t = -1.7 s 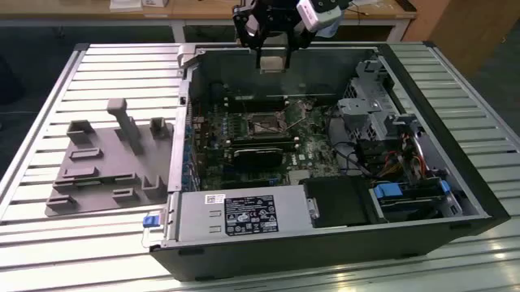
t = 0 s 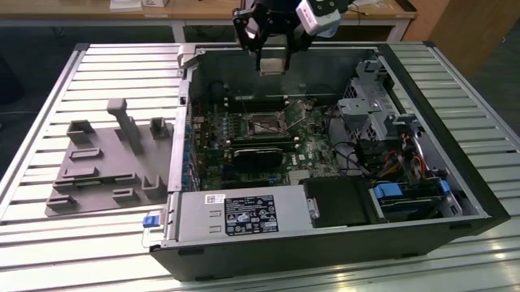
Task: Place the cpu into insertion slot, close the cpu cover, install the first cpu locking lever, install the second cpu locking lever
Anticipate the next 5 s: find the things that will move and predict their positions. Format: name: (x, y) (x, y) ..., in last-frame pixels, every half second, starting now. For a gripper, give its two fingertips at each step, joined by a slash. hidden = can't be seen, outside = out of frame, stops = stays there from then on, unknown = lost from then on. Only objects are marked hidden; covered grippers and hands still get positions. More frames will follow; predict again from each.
square silver CPU: (272, 67) (272, 70) (272, 74) (272, 78) (271, 82) (271, 85) (271, 88) (271, 91) (270, 93) (270, 96) (270, 98)
gripper: (283, 75)/(259, 75) (282, 78)/(259, 78) (282, 81)/(259, 82) (282, 85)/(259, 85) (281, 88)/(259, 89) (281, 91)/(259, 92) (280, 94)/(259, 95) (280, 97)/(259, 97) (280, 100)/(258, 100) stops

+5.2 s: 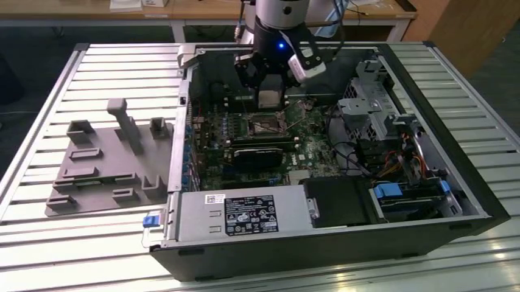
gripper: (279, 104)/(258, 105) (279, 106)/(258, 106) (280, 107)/(259, 106) (280, 108)/(260, 106) (281, 110)/(261, 105) (281, 111)/(262, 105) (282, 111)/(263, 105) stops

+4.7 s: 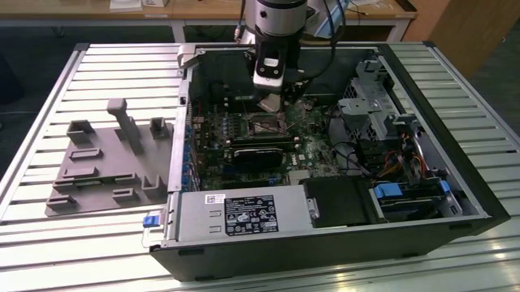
gripper: (282, 115)/(266, 104) (282, 116)/(267, 104) (282, 117)/(269, 105) (282, 119)/(270, 106) (281, 120)/(271, 107) (281, 122)/(272, 108) (280, 123)/(273, 109) (279, 125)/(274, 110) stops

